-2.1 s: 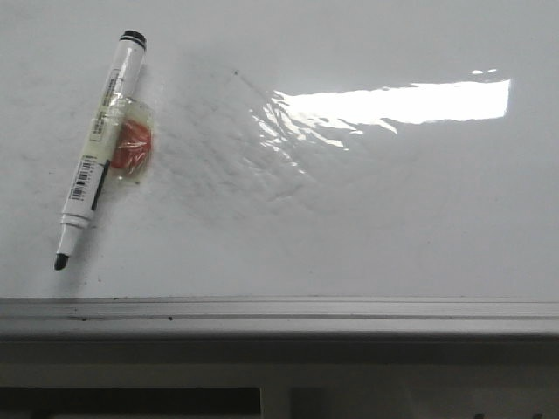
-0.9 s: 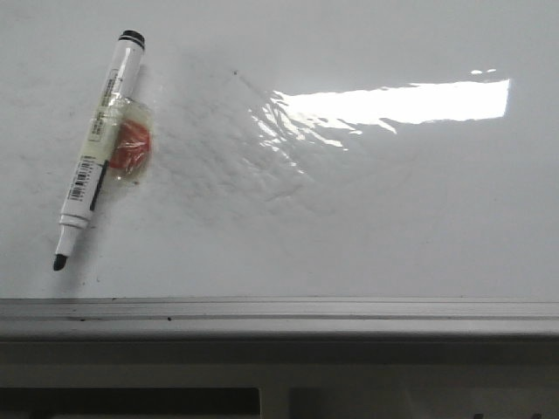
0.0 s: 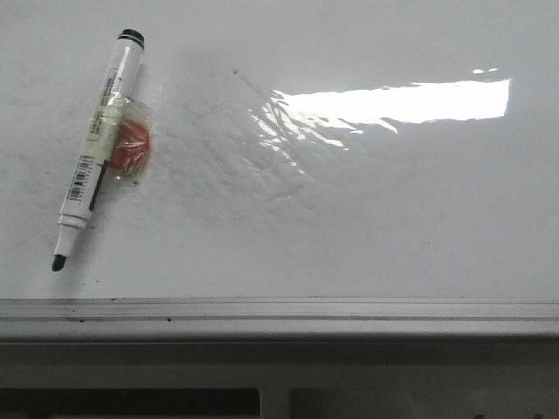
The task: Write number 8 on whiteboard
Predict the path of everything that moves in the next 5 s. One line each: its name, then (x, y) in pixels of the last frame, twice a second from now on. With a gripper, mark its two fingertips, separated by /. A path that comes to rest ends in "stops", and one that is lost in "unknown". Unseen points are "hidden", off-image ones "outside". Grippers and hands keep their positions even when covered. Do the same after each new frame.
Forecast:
white marker with taped red magnet: (105, 147) (105, 147) (105, 147) (105, 147) (109, 148) (137, 143) (183, 98) (212, 72) (216, 64) (241, 46) (272, 25)
left gripper: outside outside outside outside (109, 172)/(90, 170) (124, 204)/(107, 190) (158, 168)/(140, 134) (182, 154)/(162, 114) (191, 148)/(170, 105) outside outside
right gripper: outside outside outside outside outside outside (486, 105)/(524, 100) (323, 53)/(369, 51) (237, 29)/(278, 30) outside outside

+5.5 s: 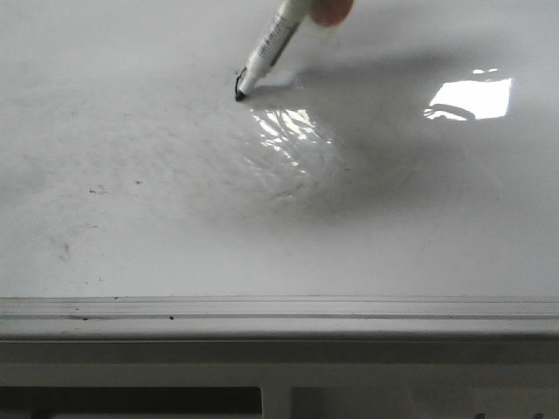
white marker with taped red magnet: (303, 3) (365, 14) (315, 0) (246, 23) (214, 58) (208, 58) (160, 108) (141, 118) (122, 127) (111, 133) (111, 133)
left gripper: outside outside outside (96, 62)/(73, 40) (193, 115)/(171, 89) (197, 120)/(176, 94) (151, 164)/(133, 153) (138, 155)/(105, 159) (124, 145)/(77, 166) (116, 140)/(60, 169) outside
right gripper: outside outside outside outside (218, 0)/(257, 5) (213, 0)/(250, 0) (269, 0)/(273, 14) outside outside outside outside

